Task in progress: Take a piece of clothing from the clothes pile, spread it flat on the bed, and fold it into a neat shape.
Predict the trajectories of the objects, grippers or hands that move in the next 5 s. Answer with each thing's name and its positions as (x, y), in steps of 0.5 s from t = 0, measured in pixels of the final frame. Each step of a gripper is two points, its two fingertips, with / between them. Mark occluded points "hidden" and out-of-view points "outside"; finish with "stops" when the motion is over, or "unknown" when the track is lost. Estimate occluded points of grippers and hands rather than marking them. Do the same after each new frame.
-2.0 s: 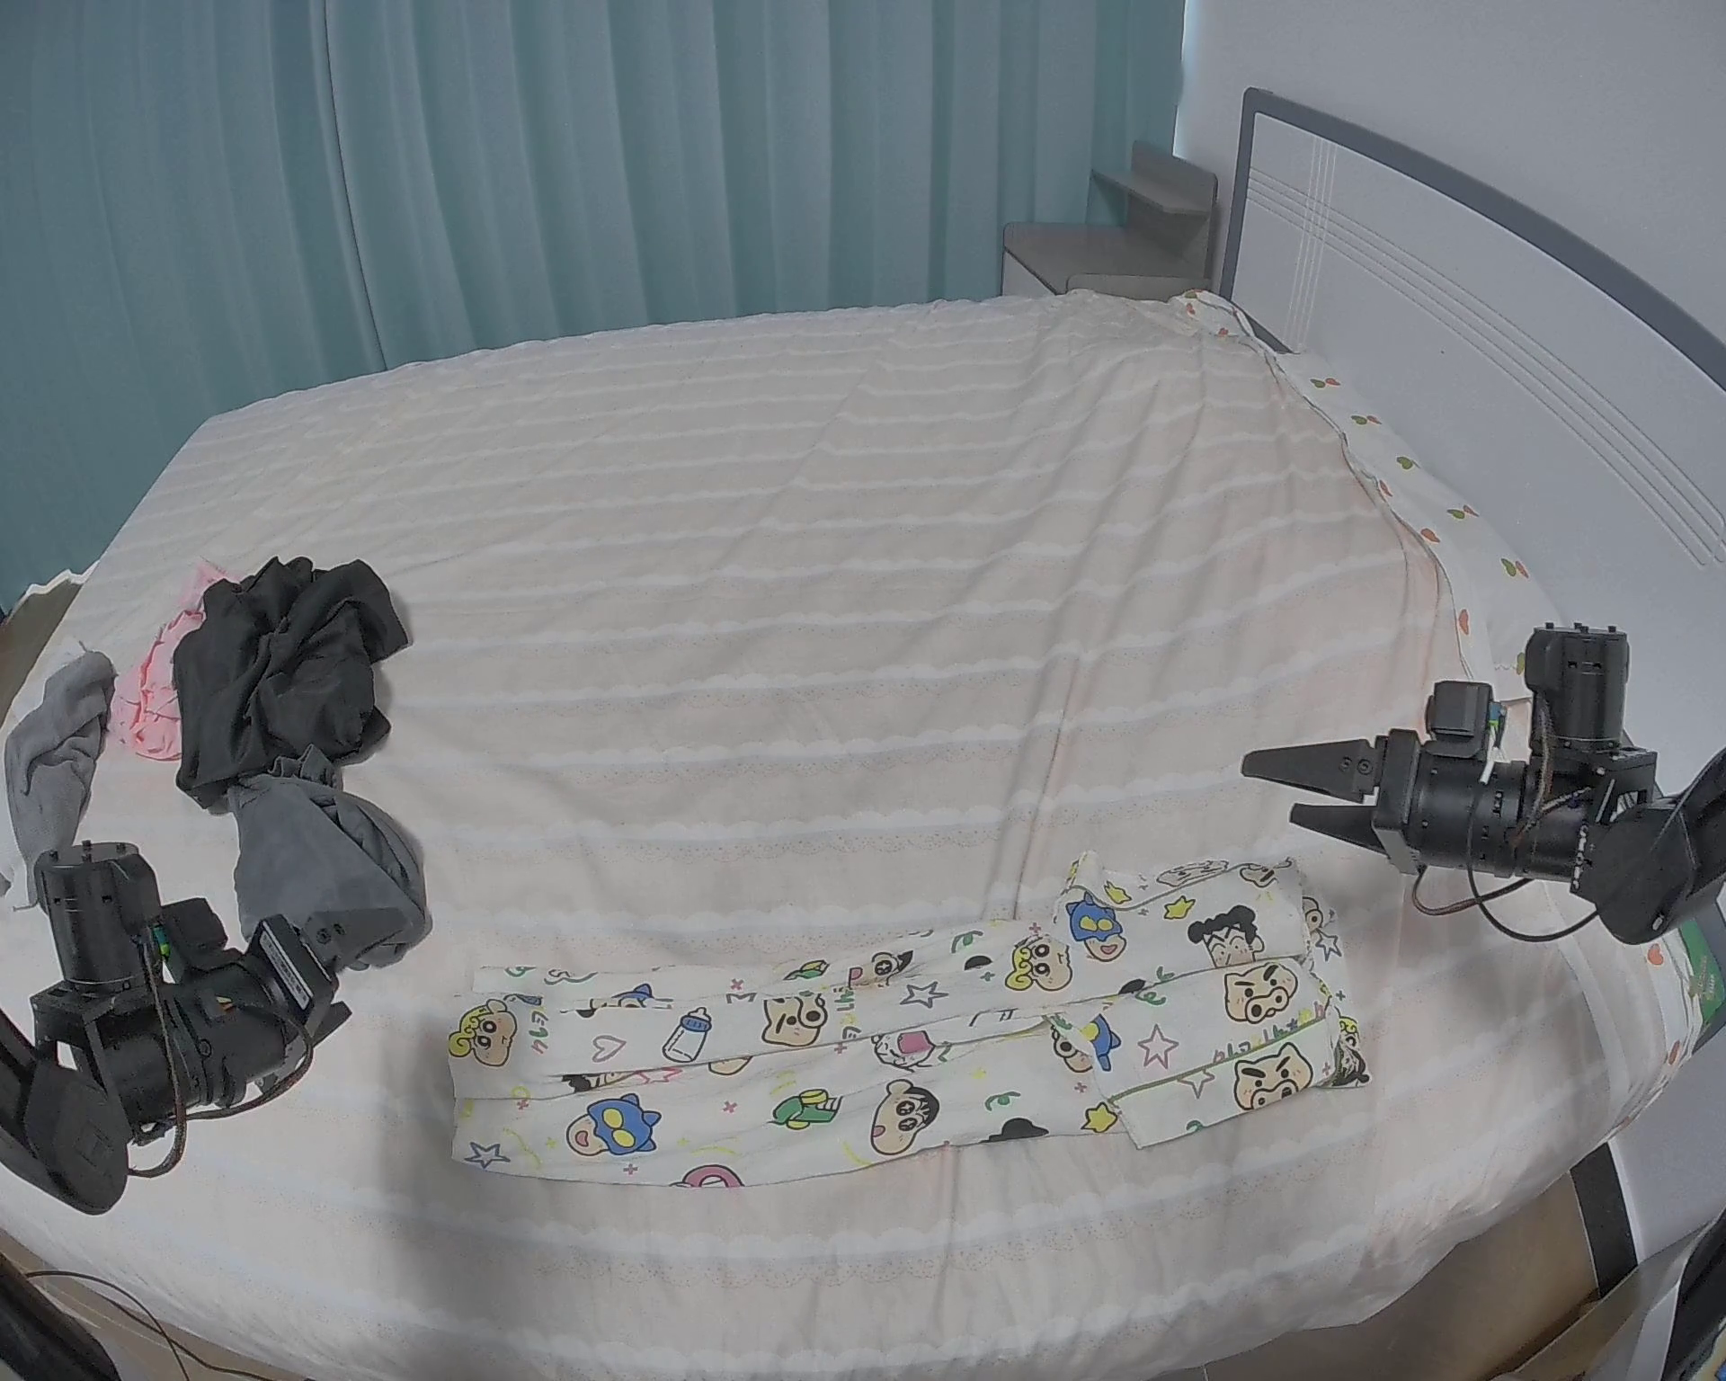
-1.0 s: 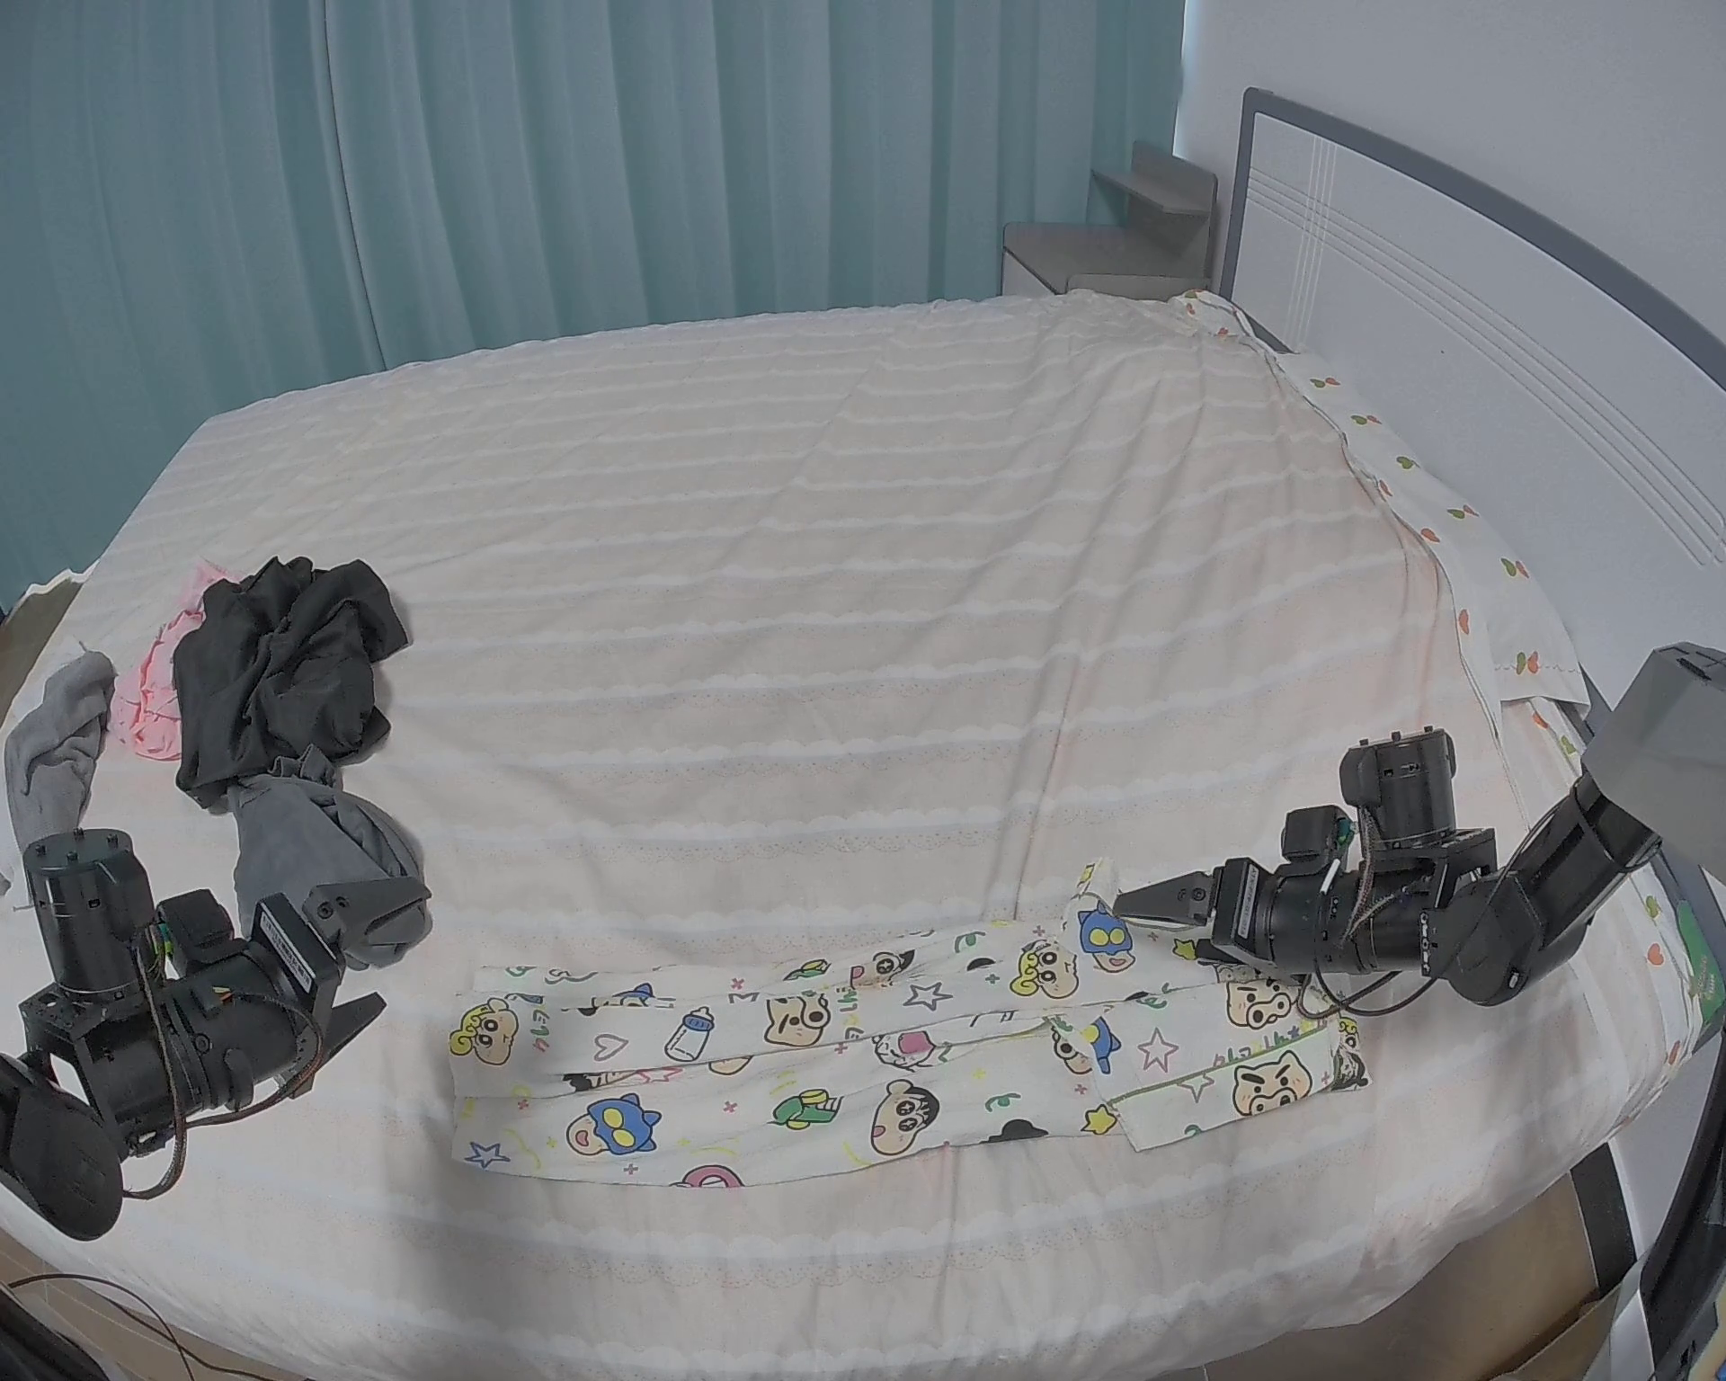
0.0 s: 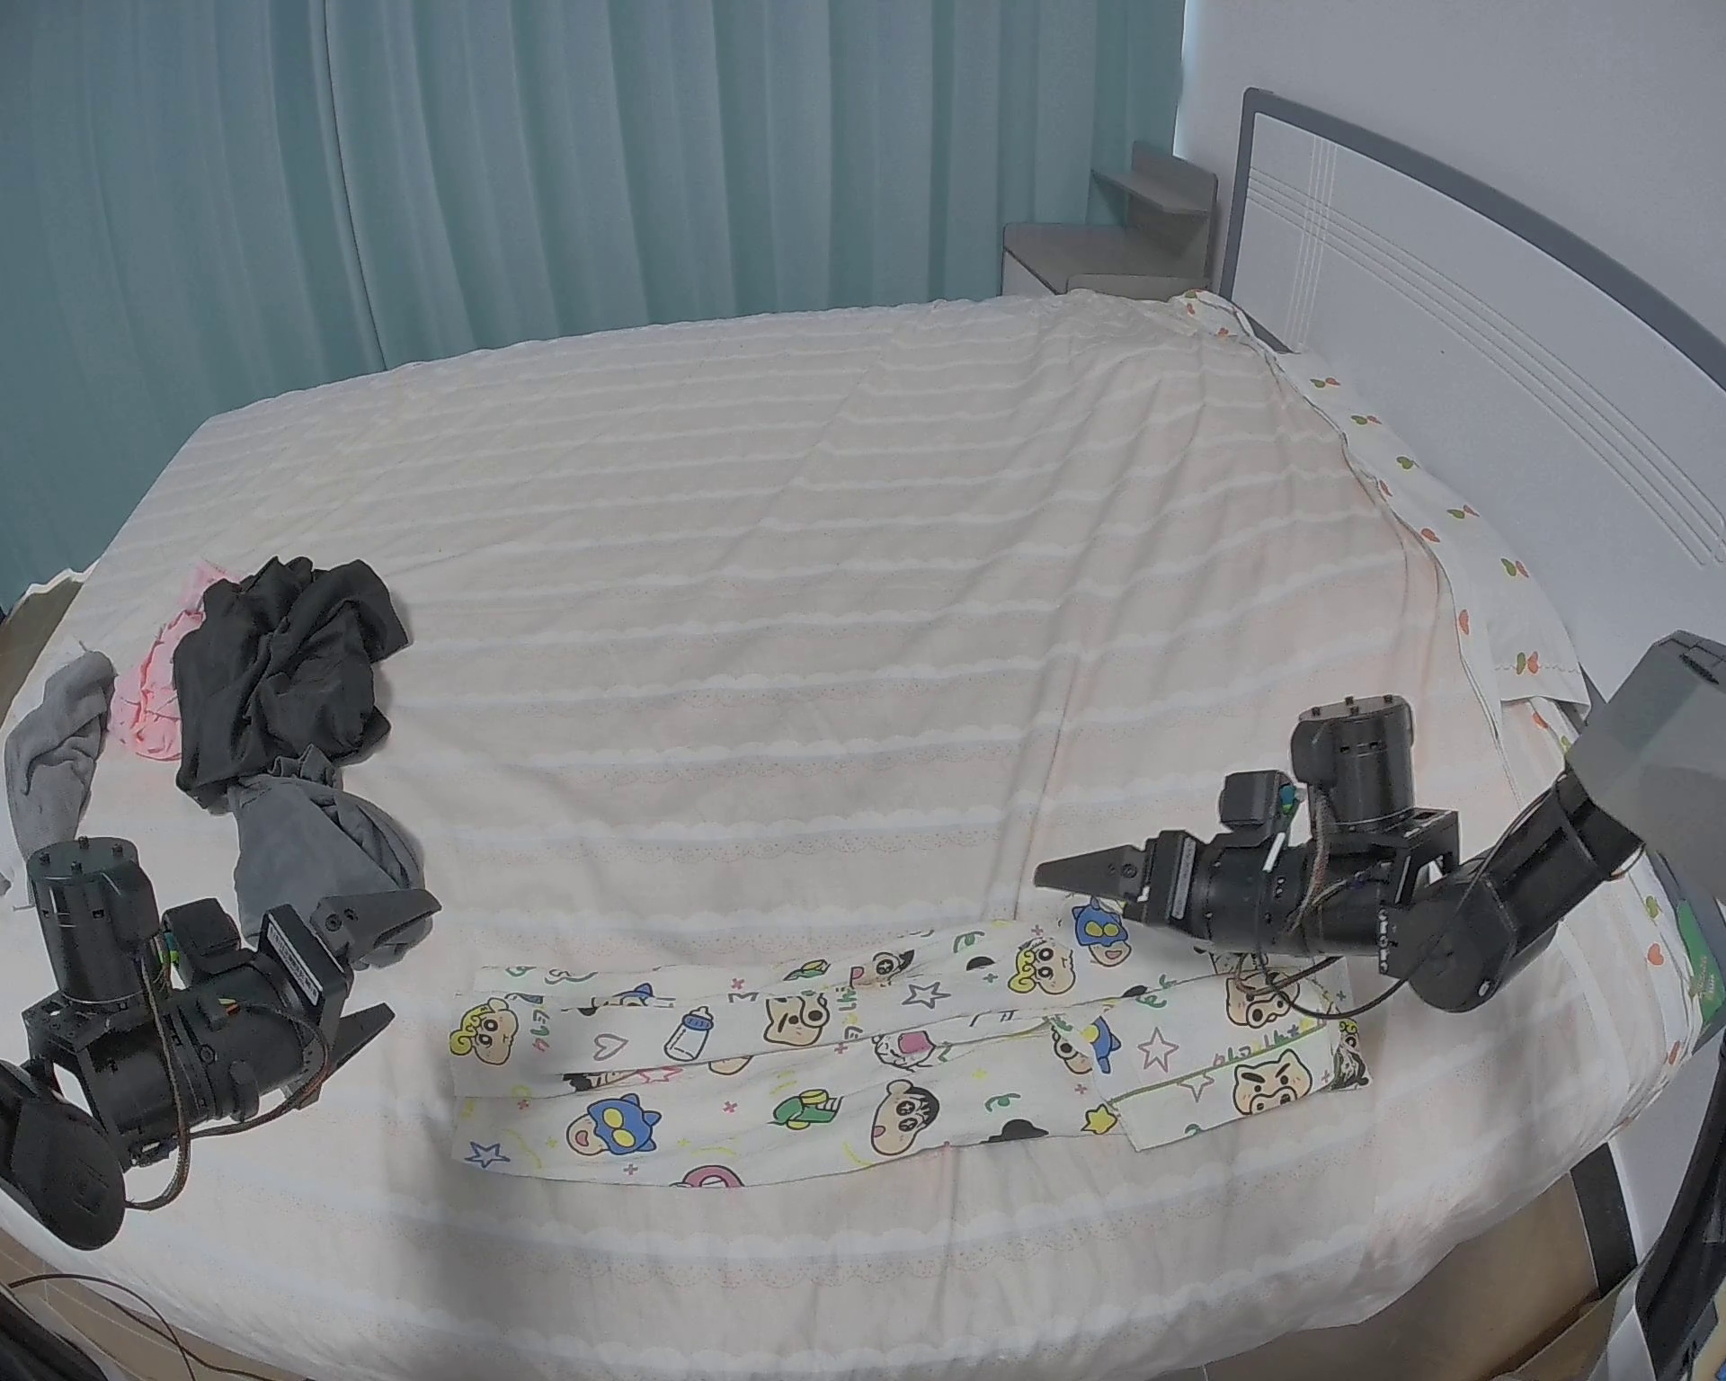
white cartoon-print garment: (936, 1036) (936, 1036) (936, 1036) (936, 1036) (936, 1033) (936, 1022) (938, 990) (989, 988) (1034, 998) (1060, 1009) (1060, 1009)
robot's left gripper: (384, 1008)/(422, 901) (385, 1008)/(423, 901) (384, 1008)/(422, 901) (383, 1006)/(421, 899) (374, 1001)/(423, 903) (387, 1017)/(464, 953) (384, 1024)/(482, 978) (395, 1013)/(493, 966) (457, 994)/(557, 954) (573, 1012)/(678, 993) (591, 1034)/(697, 1022)
robot's right gripper: (1038, 861)/(1123, 897) (991, 957)/(1083, 981) (1079, 888)/(1165, 925) (1171, 897)/(1245, 942) (1204, 860)/(1272, 916) (1329, 839)/(1370, 918) (1336, 877)/(1367, 950) (1335, 883)/(1364, 955) (1332, 890)/(1360, 961) (1326, 902)/(1354, 972) (1323, 907)/(1351, 976)

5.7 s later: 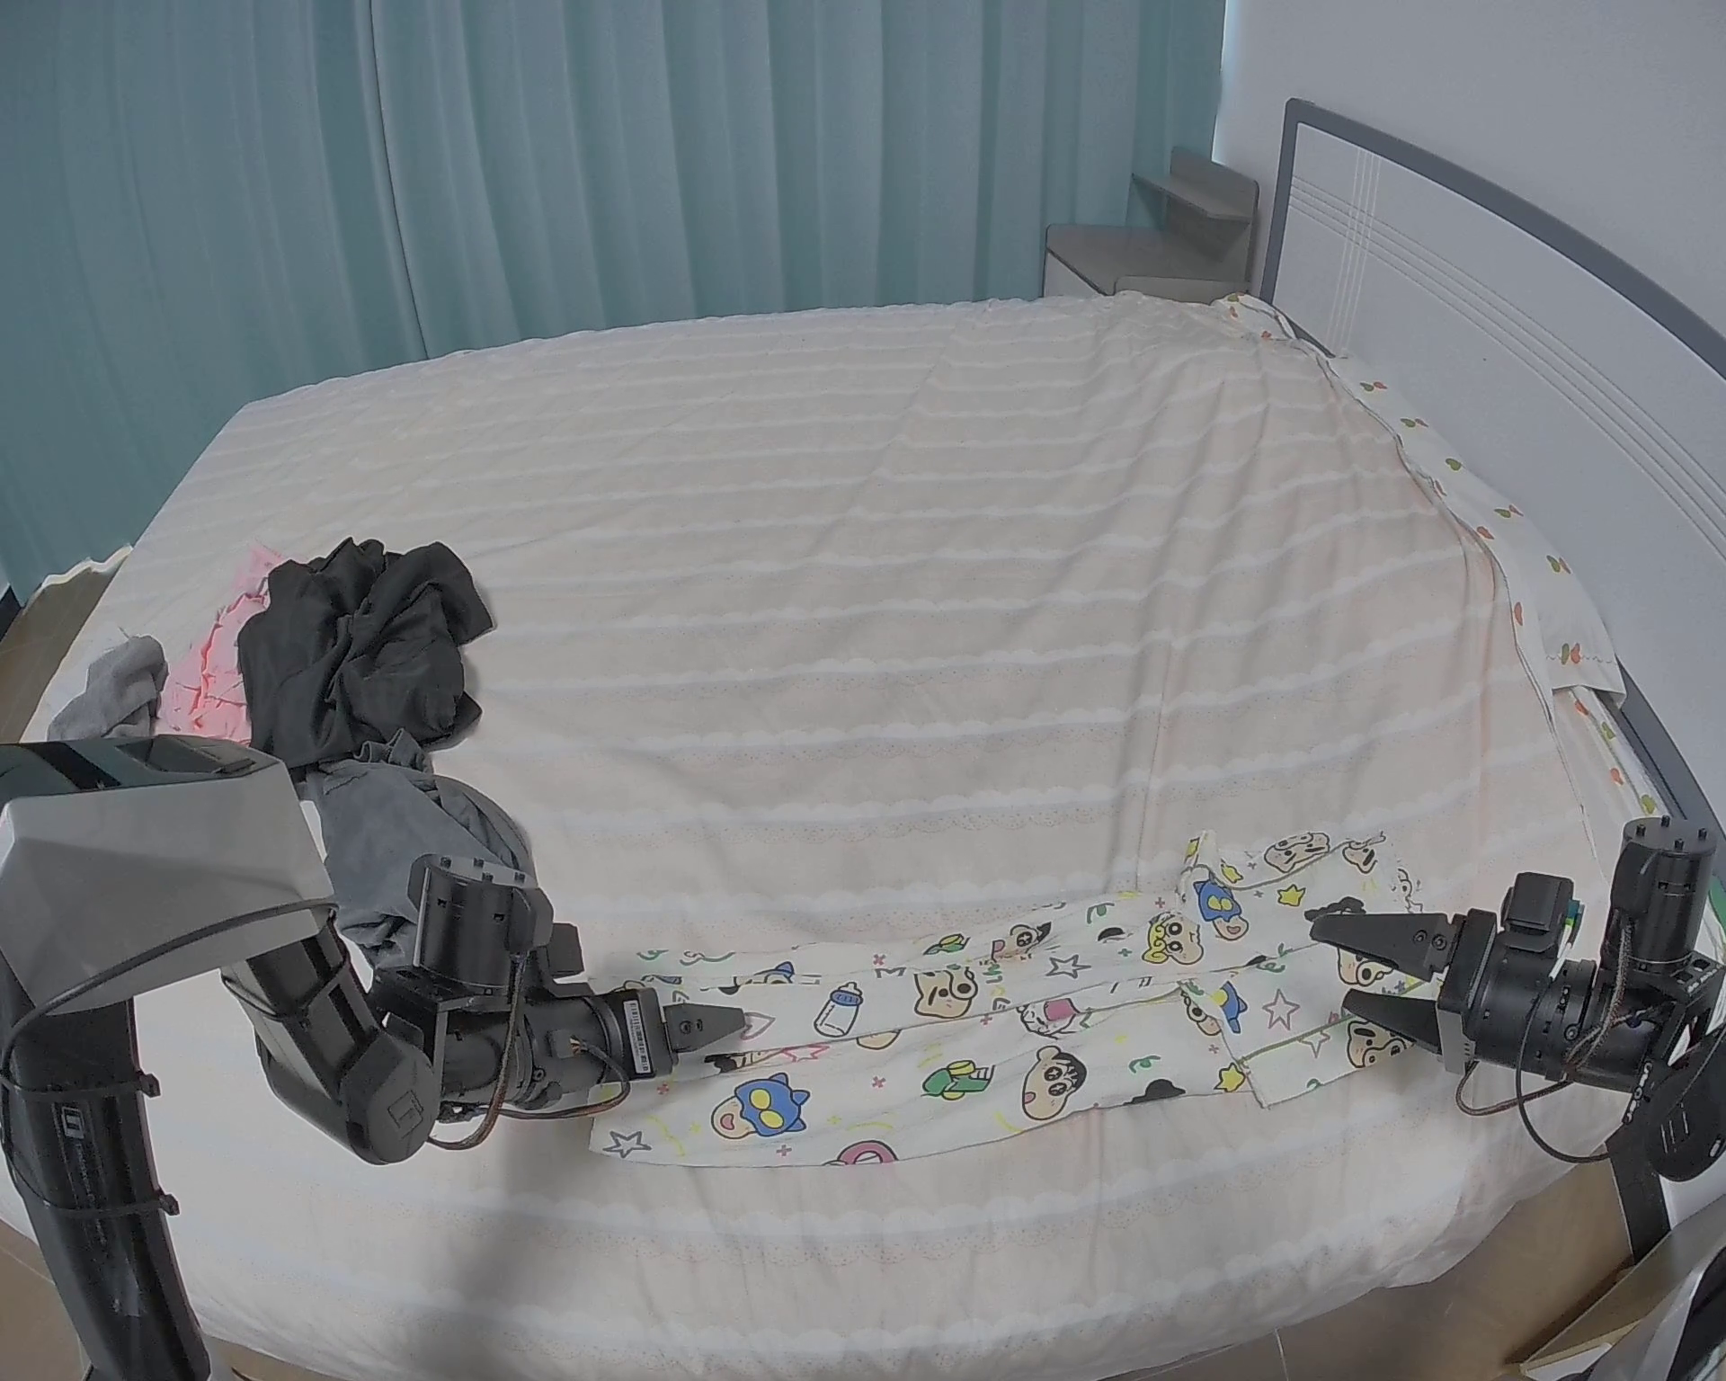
white cartoon-print garment: (1060, 1009) (1052, 1011) (998, 1020) (878, 1026) (790, 1030) (747, 1030) (812, 1017) (864, 1013) (906, 1012) (934, 1016) (941, 1020)
robot's left gripper: (627, 1027)/(734, 1010) (675, 1036)/(682, 1035) (604, 1031)/(611, 1030) (483, 1013)/(489, 1011) (313, 974)/(316, 969) (306, 947)/(308, 942) (522, 917)/(530, 914) (910, 880)/(922, 877) (1025, 876)/(1036, 873) (955, 882)/(1110, 829) (771, 956)/(924, 906)
robot's right gripper: (1319, 915)/(1348, 983) (1319, 914)/(1349, 983) (1321, 913)/(1351, 983) (1320, 915)/(1350, 984) (1318, 918)/(1349, 988) (1319, 917)/(1348, 987) (1318, 918)/(1348, 989) (1324, 918)/(1351, 989) (1322, 919)/(1350, 990) (1318, 927)/(1347, 997) (1298, 947)/(1331, 1013)

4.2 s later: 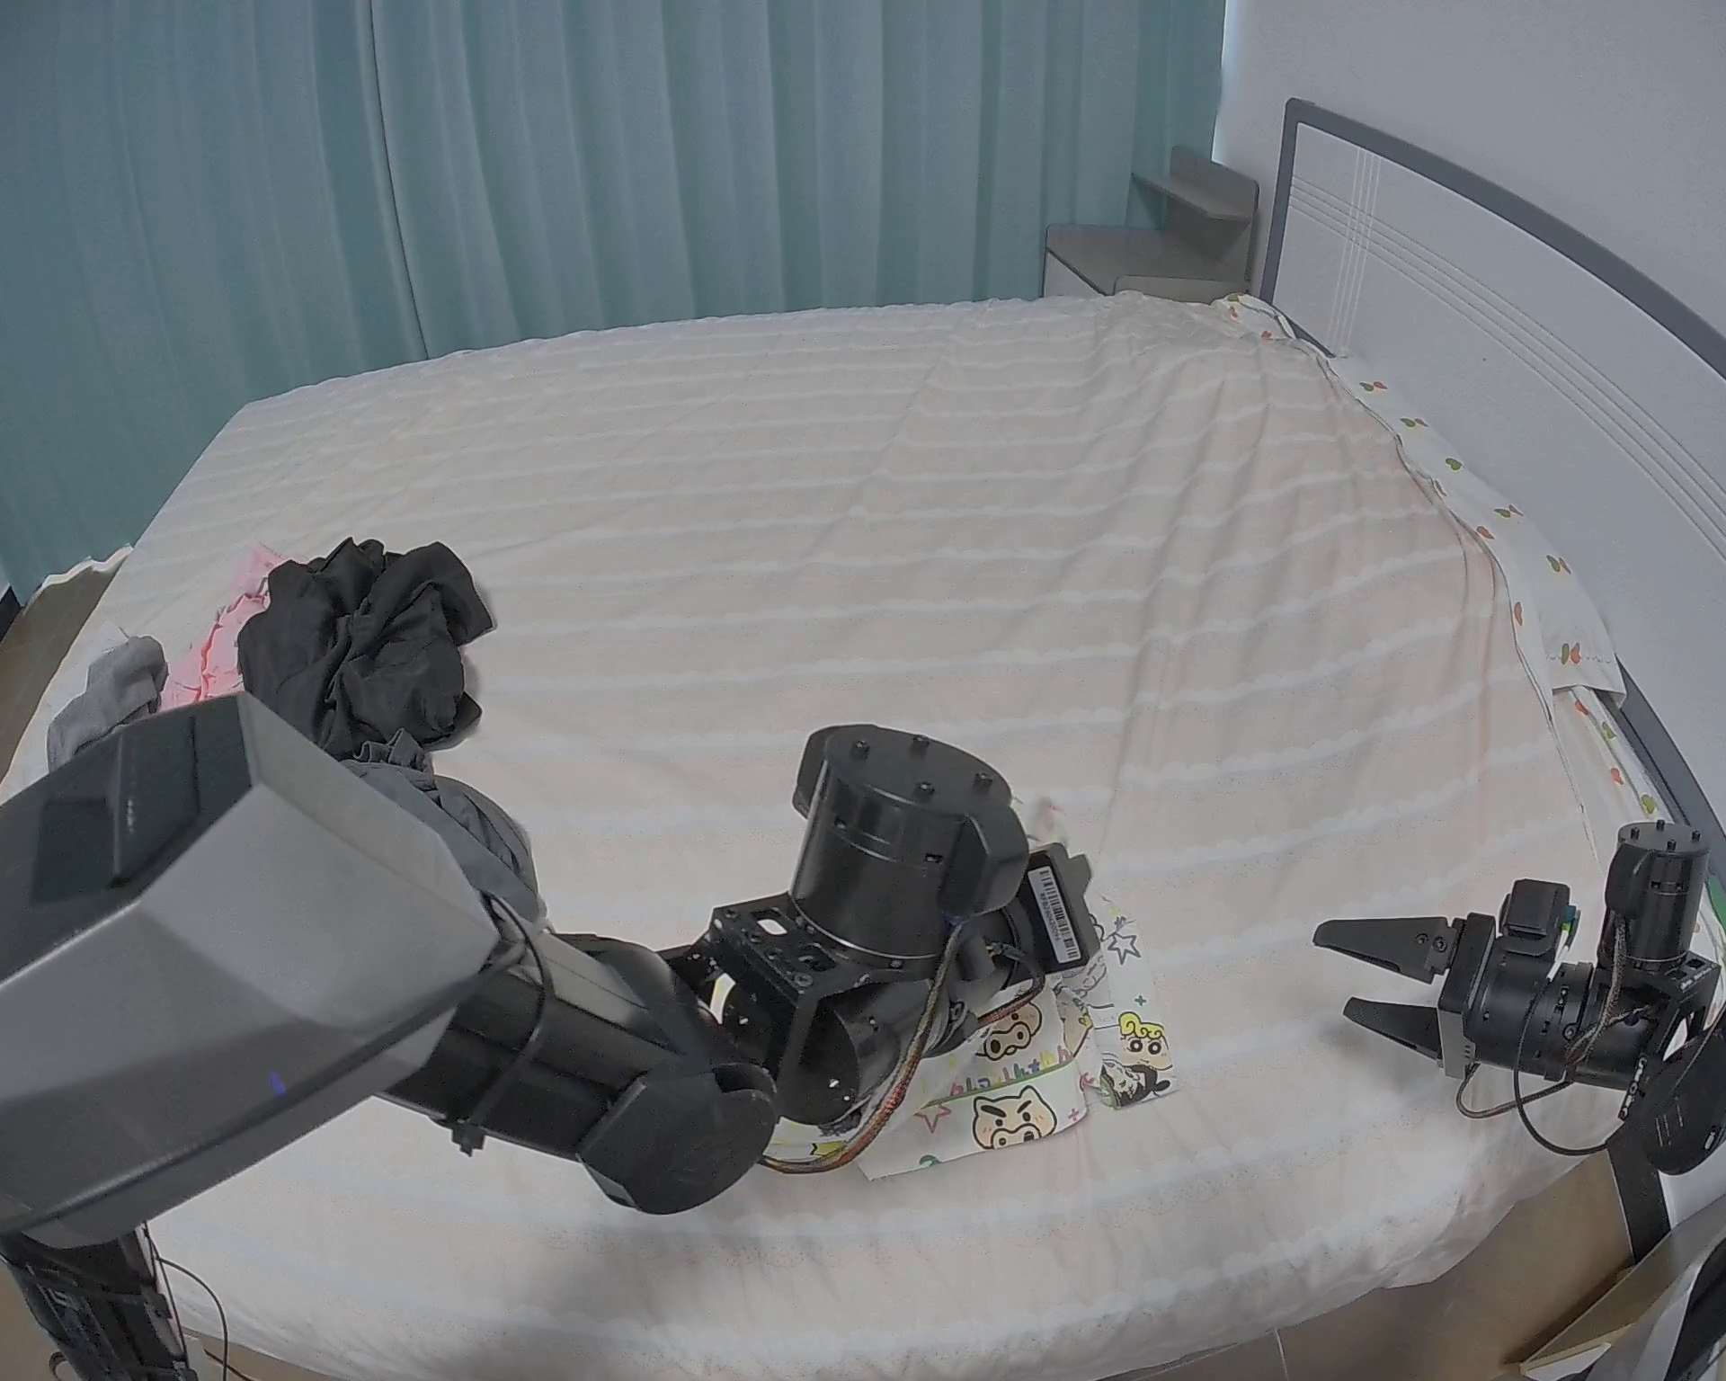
robot's left gripper: (1001, 876)/(1071, 853) (921, 875)/(1076, 820) (649, 1021)/(787, 959) (538, 1029)/(647, 943) stops
robot's right gripper: (1321, 921)/(1349, 992) (1316, 930)/(1345, 999) (1239, 975)/(1289, 1035) (1098, 1006)/(1170, 1059) (1095, 997)/(1168, 1049) (1123, 1013)/(1140, 1024) (1163, 1028)/(1167, 1030) (1214, 1019)/(1217, 1021) (1189, 1006)/(1241, 1042) (1162, 838)/(1227, 900) (1094, 832)/(1165, 892)

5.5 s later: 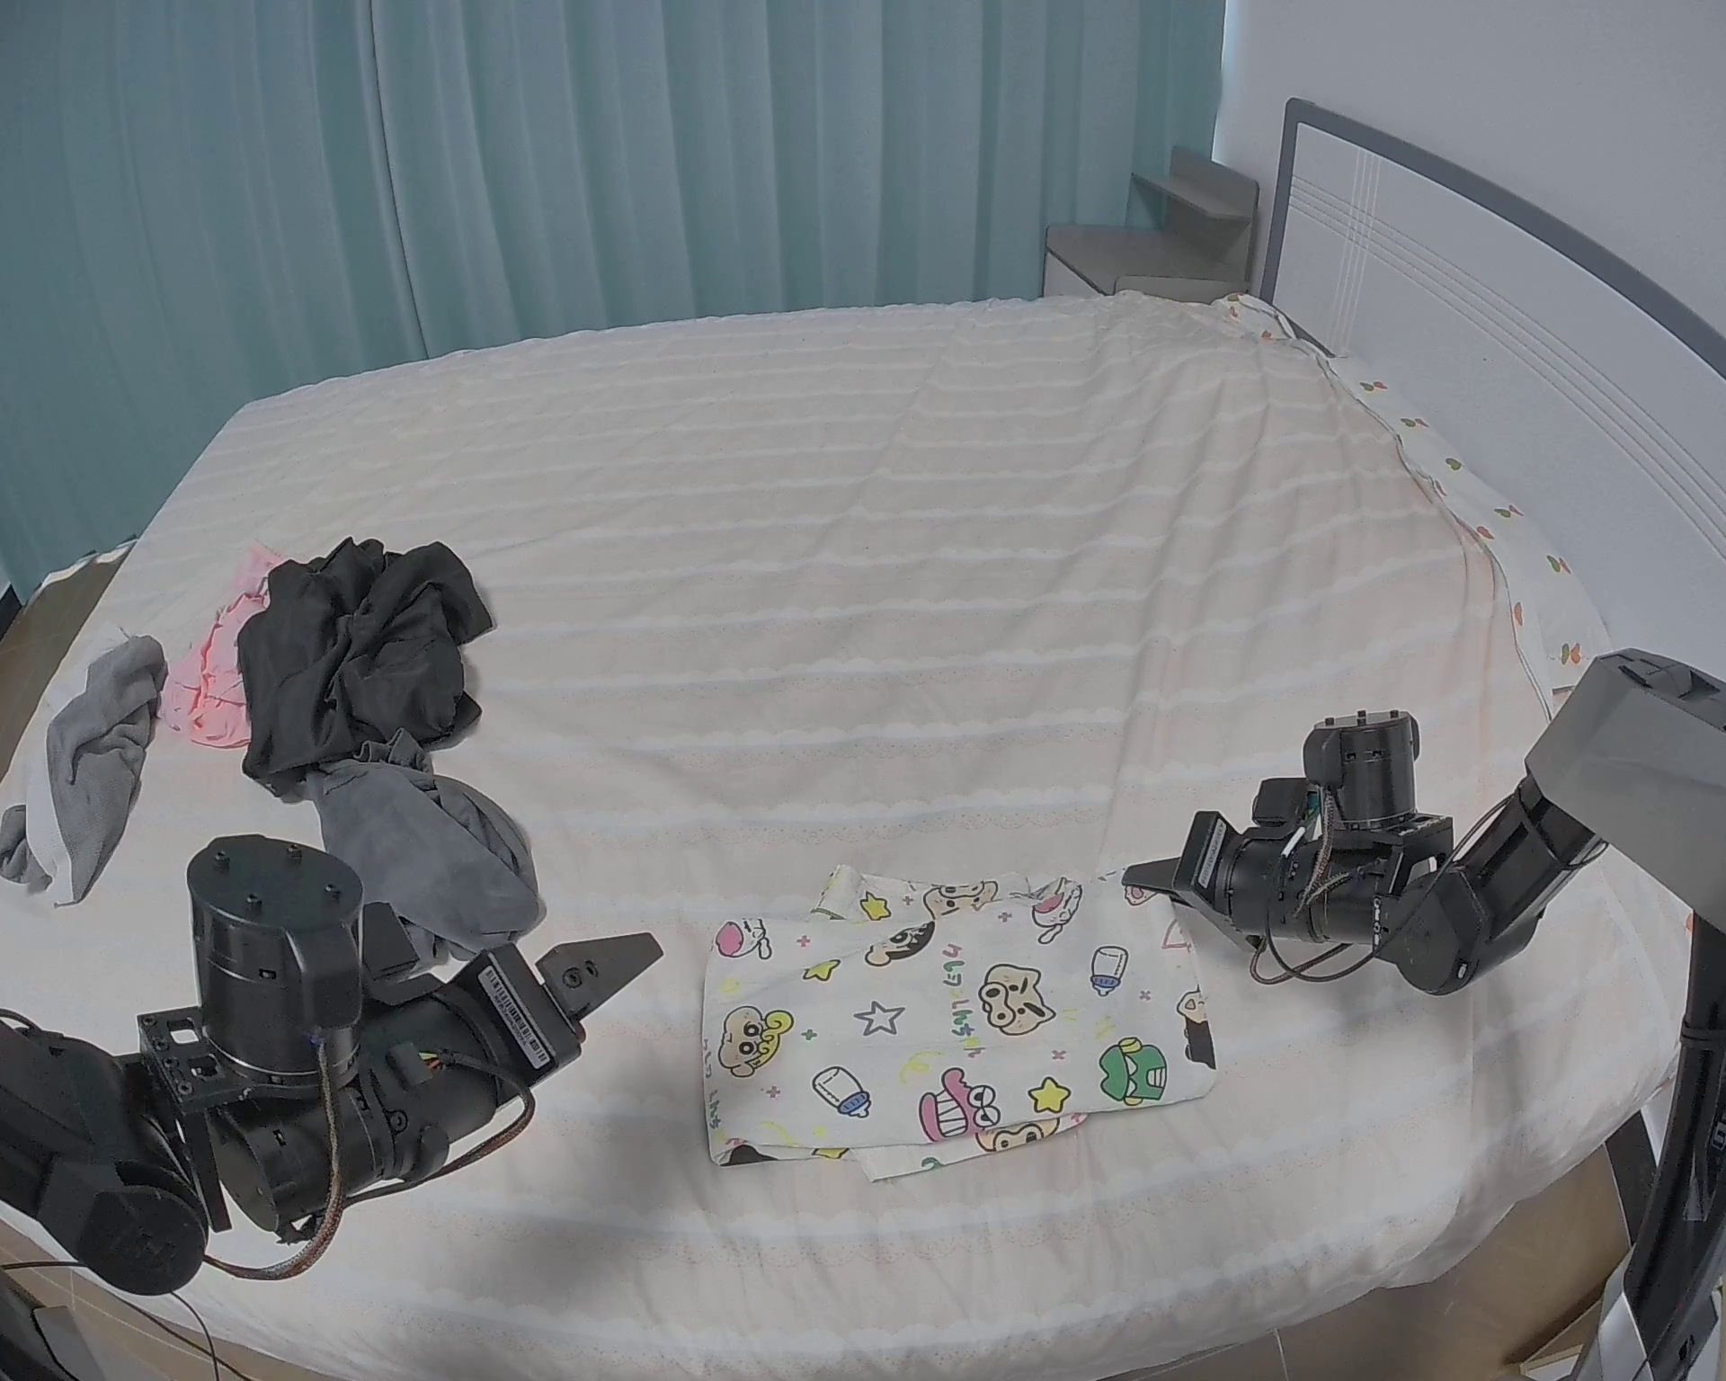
robot's left gripper: (533, 1030)/(641, 944) (533, 1030)/(641, 944) (534, 1032)/(642, 947) (572, 1087)/(684, 1024) (641, 1044)/(747, 1004) (721, 1038)/(820, 996) (765, 1028)/(826, 999) (787, 1011)/(795, 1007) (776, 996)/(785, 992) (764, 993)/(772, 988) (743, 1020)/(752, 1016)
robot's right gripper: (1124, 863)/(1127, 866) (1161, 826)/(1164, 828) (1156, 835)/(1196, 872) (1153, 899)/(1223, 946) (1108, 934)/(1178, 975) (1085, 944)/(1154, 983) (1069, 960)/(1125, 988) (1095, 951)/(1099, 954) (1094, 955)/(1098, 959) (1093, 957)/(1097, 960) (1079, 970)/(1083, 974)

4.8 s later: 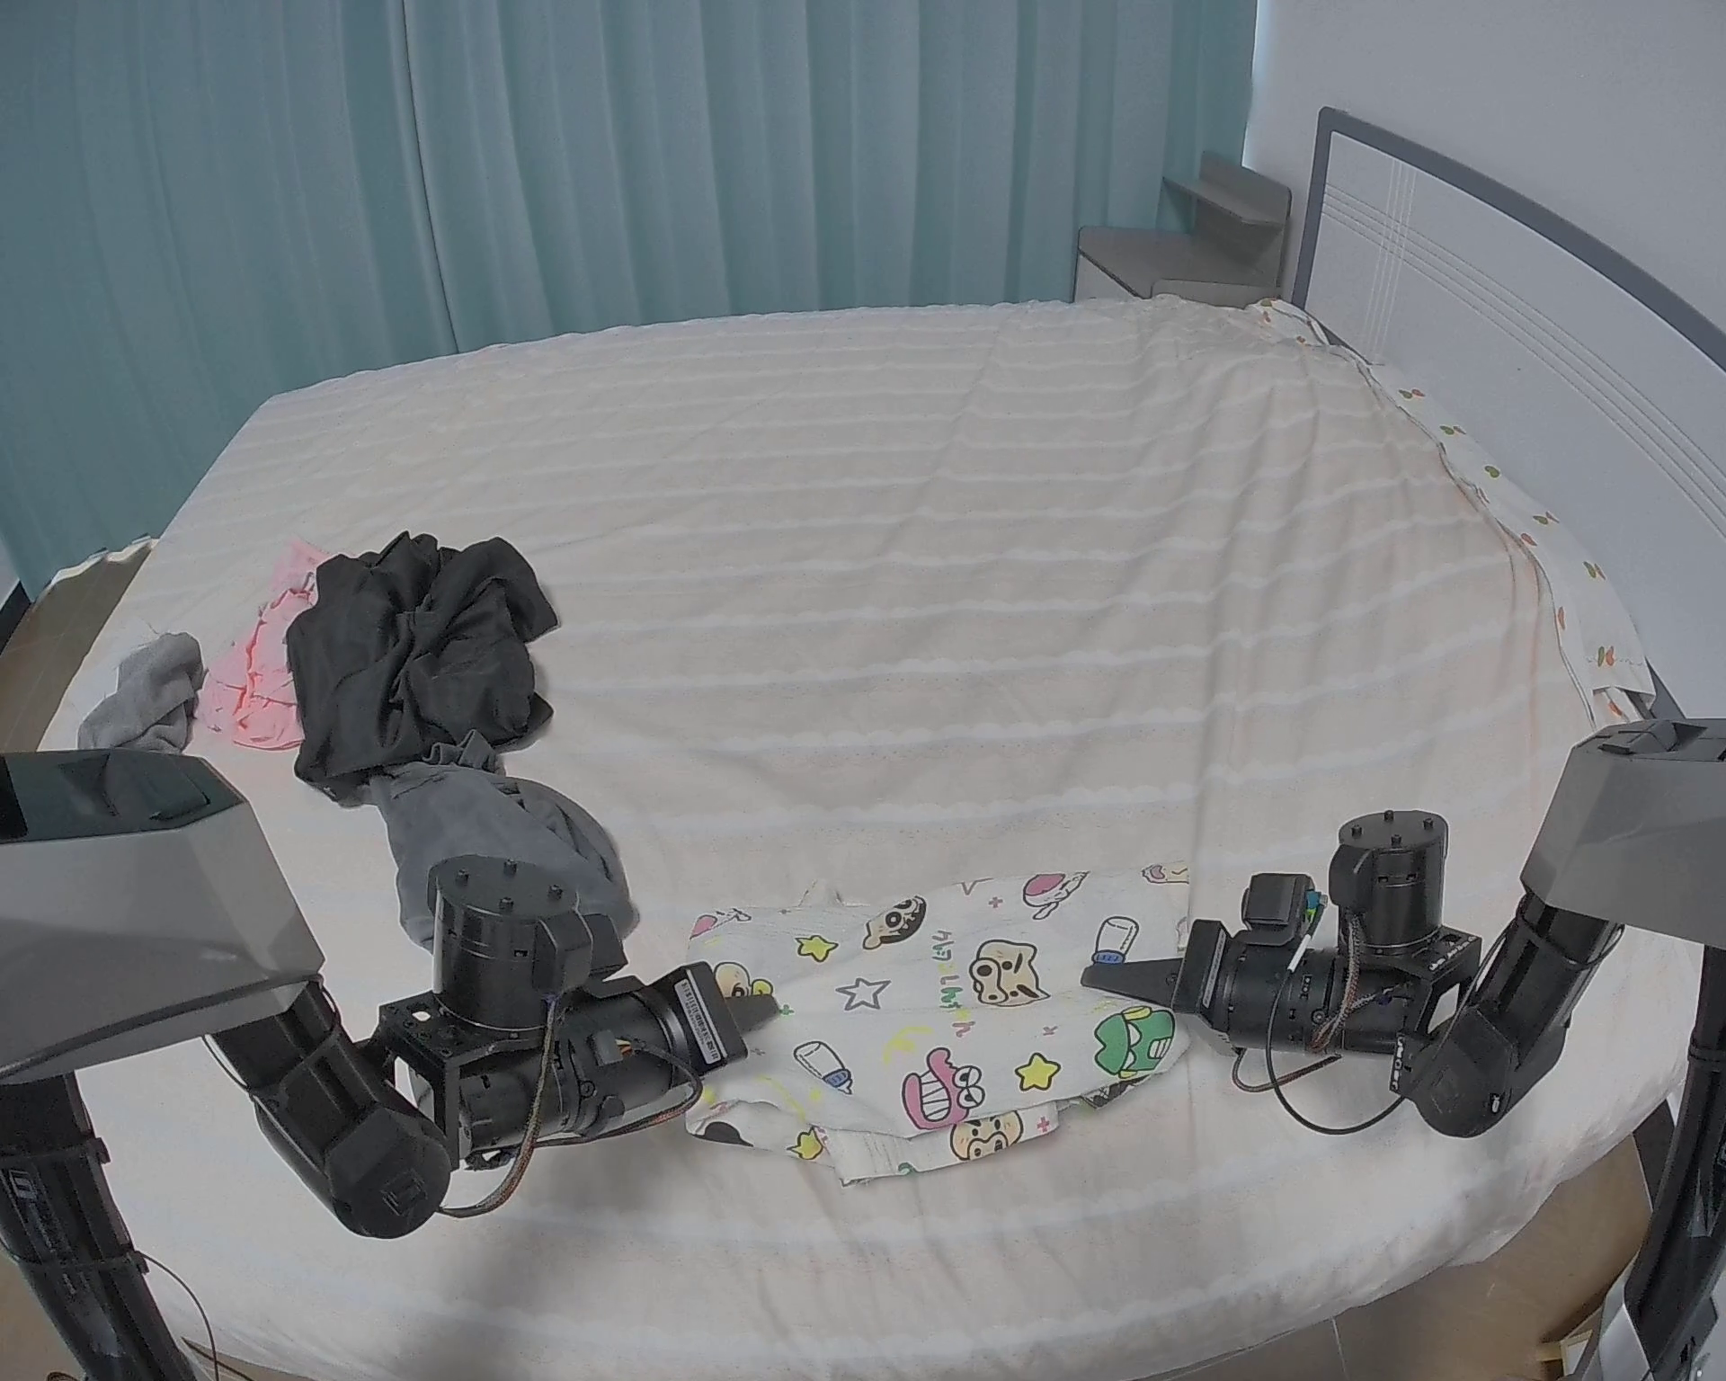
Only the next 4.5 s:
white cartoon-print garment: (936, 1020) (918, 1051) (916, 1077) (914, 1092) stops
robot's left gripper: (755, 1000)/(763, 995) (726, 1051)/(735, 1047) (728, 1062)/(736, 1058) (684, 1102)/(771, 1064) (617, 1060)/(719, 1004) (423, 956)/(526, 898) (117, 1008)/(205, 985) outside/(76, 1163) (41, 1135)/(145, 1183) (90, 1166)/(214, 1238)
robot's right gripper: (1089, 960)/(1094, 964) (1075, 987)/(1079, 991) (1083, 1013)/(1087, 1016) (1050, 1020)/(1111, 1059) (1101, 956)/(1165, 1007) (1313, 859)/(1358, 921) (1543, 984)/(1555, 991) (1611, 1214)/(1663, 1103) (1602, 1176)/(1684, 1091) (1610, 1159)/(1693, 1104)

